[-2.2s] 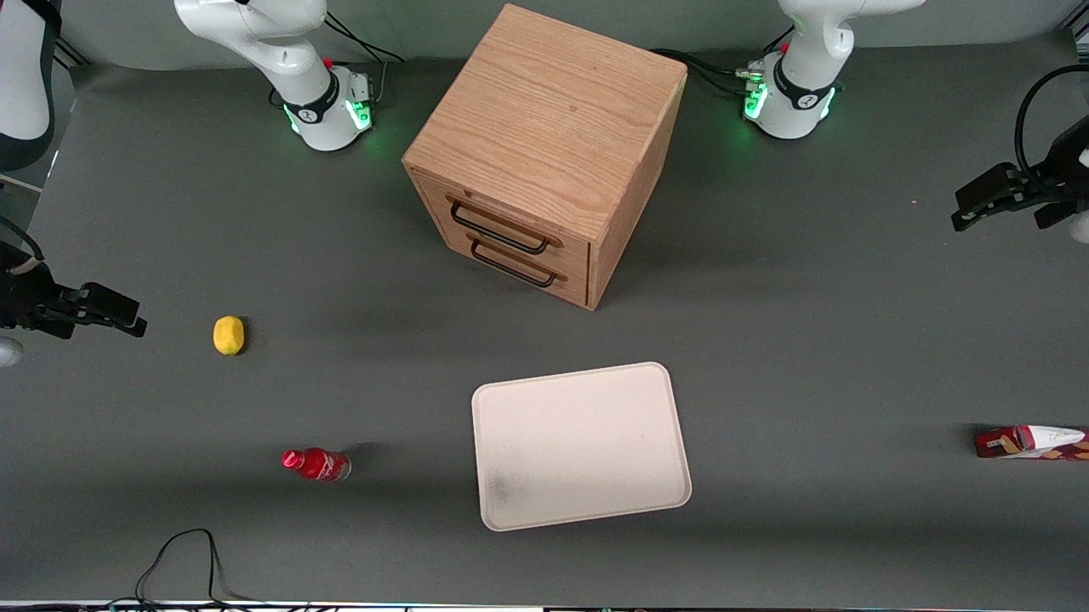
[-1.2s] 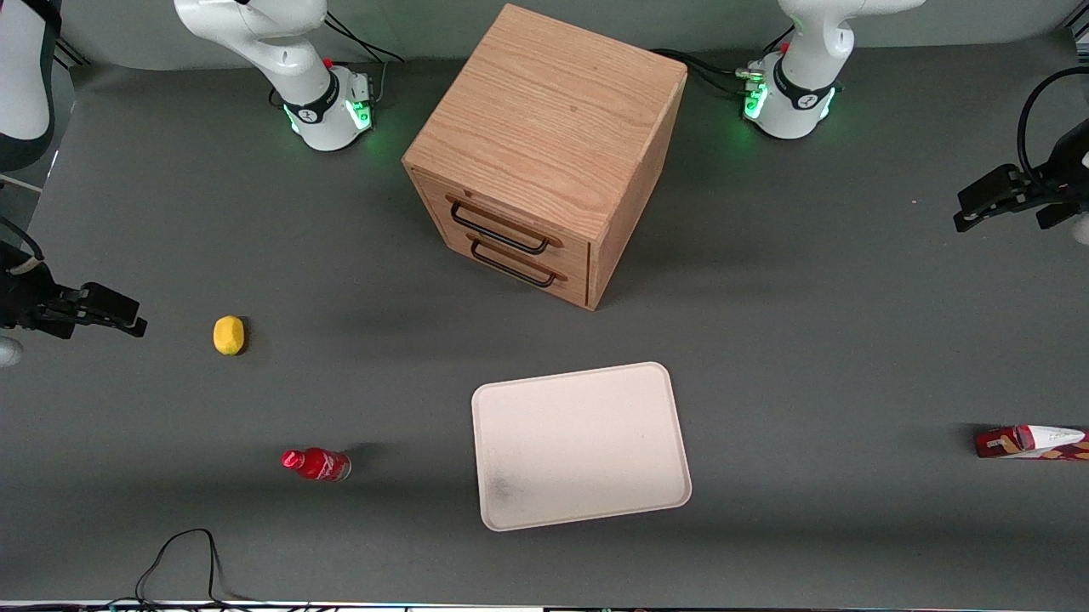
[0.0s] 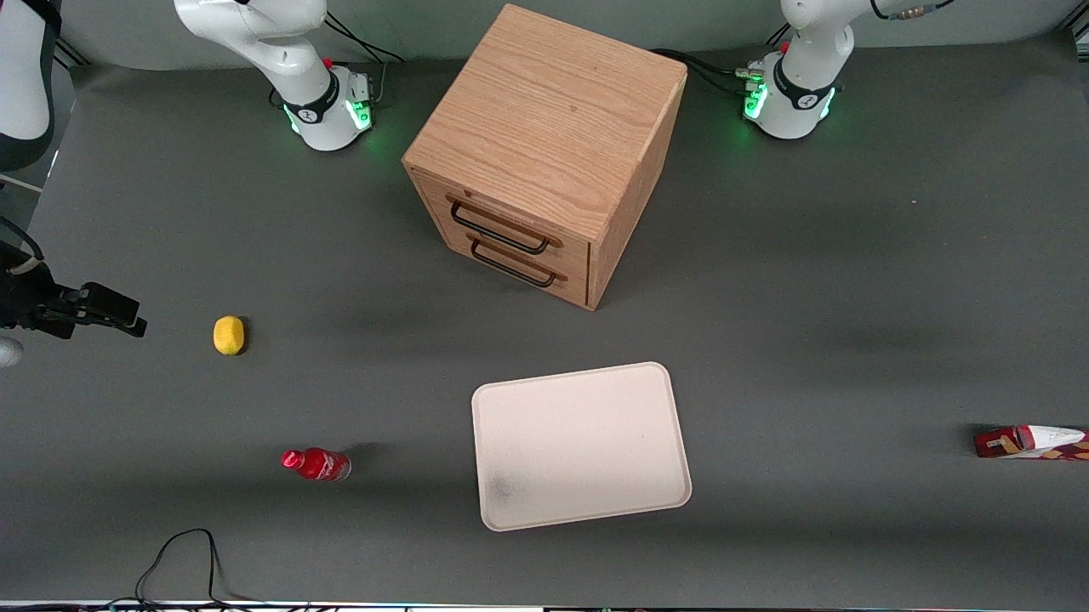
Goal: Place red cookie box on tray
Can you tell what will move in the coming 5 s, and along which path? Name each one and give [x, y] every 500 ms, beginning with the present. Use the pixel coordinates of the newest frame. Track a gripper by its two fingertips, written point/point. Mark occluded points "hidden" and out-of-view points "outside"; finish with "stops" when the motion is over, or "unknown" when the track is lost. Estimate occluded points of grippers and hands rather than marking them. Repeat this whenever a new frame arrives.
gripper: outside outside outside outside outside outside outside outside/[1087, 420] outside/[1074, 414] stops

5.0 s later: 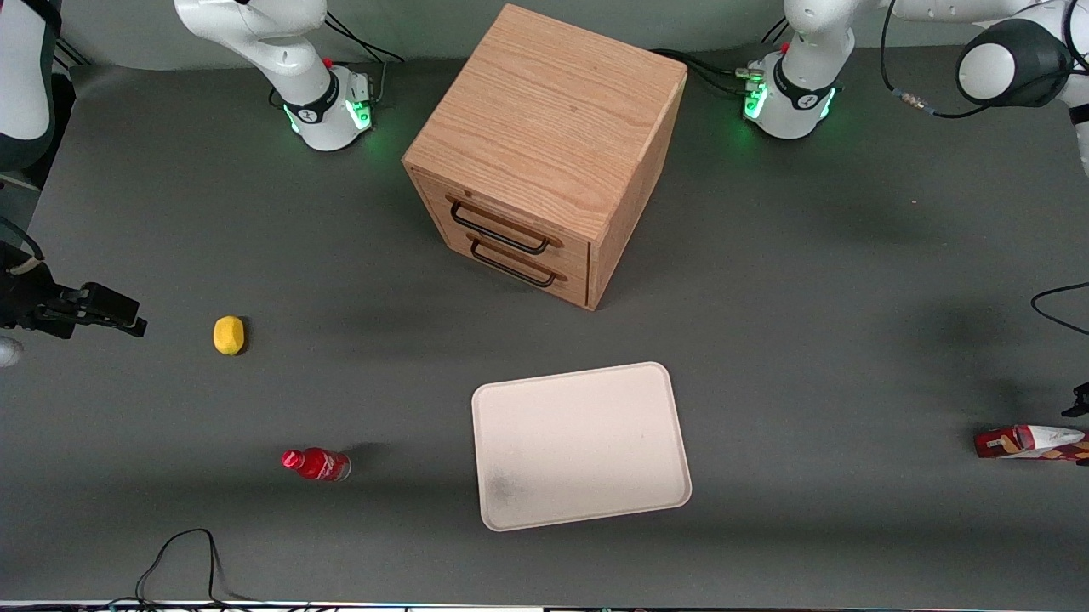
red cookie box: [1038, 442] [1037, 439] [1059, 420] [1081, 391] hidden hidden [1087, 296] [1078, 277] [978, 277] [877, 293] [776, 310]
gripper: outside/[1075, 419] [1077, 446]/[1075, 440] [1087, 425]/[1087, 423] outside outside outside outside outside [979, 276]/[982, 275] [820, 268]/[822, 267] [714, 285]/[716, 284]

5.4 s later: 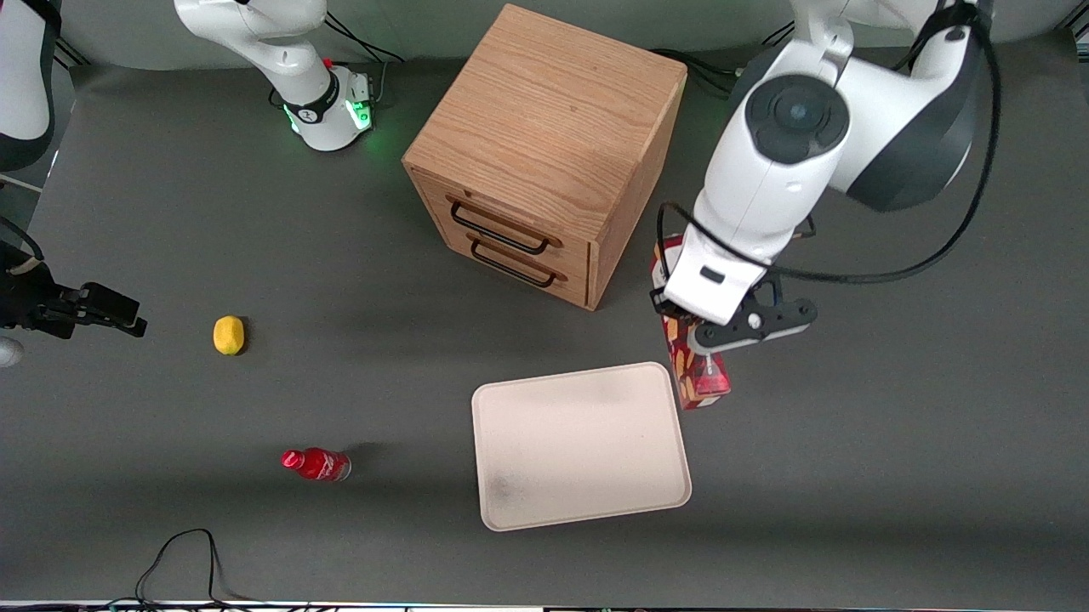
red cookie box: [691, 325] [675, 384] [670, 419] [672, 434] [667, 435] stops
gripper: [686, 321]/[688, 321] [666, 386]/[668, 386] [670, 423]/[672, 422] [671, 435]/[673, 435] [665, 438]/[667, 437] [657, 438]/[670, 434] [643, 441]/[689, 425] [678, 406]/[733, 382] [798, 336]/[864, 307] [981, 275]/[1066, 255] [1054, 235]/outside

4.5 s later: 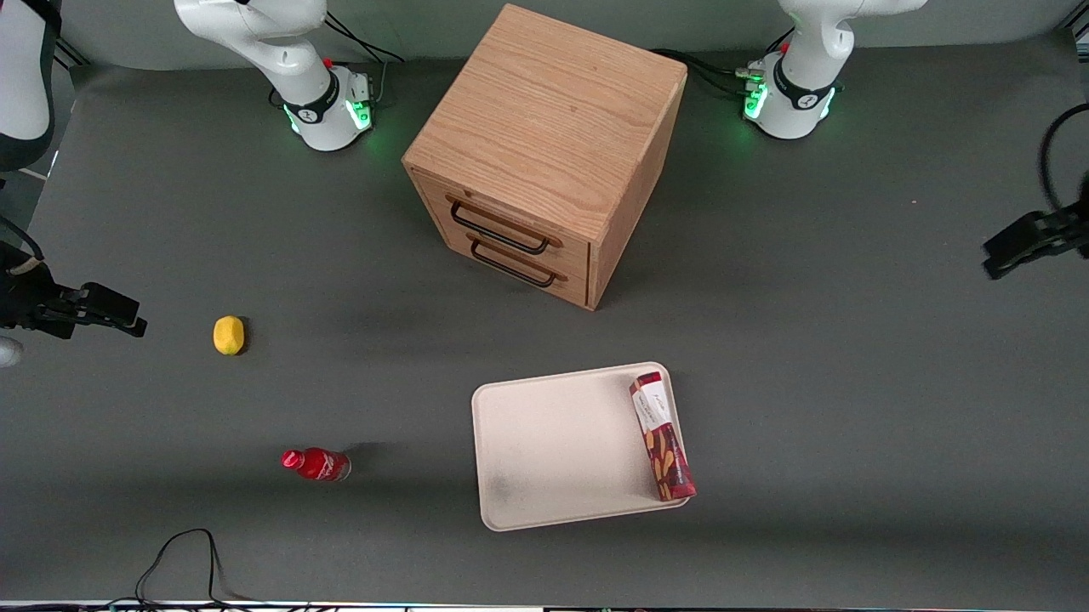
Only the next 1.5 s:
gripper: [986, 274]/[1072, 254] [1053, 234]/outside [1015, 224]/outside [984, 224]/[1063, 217]

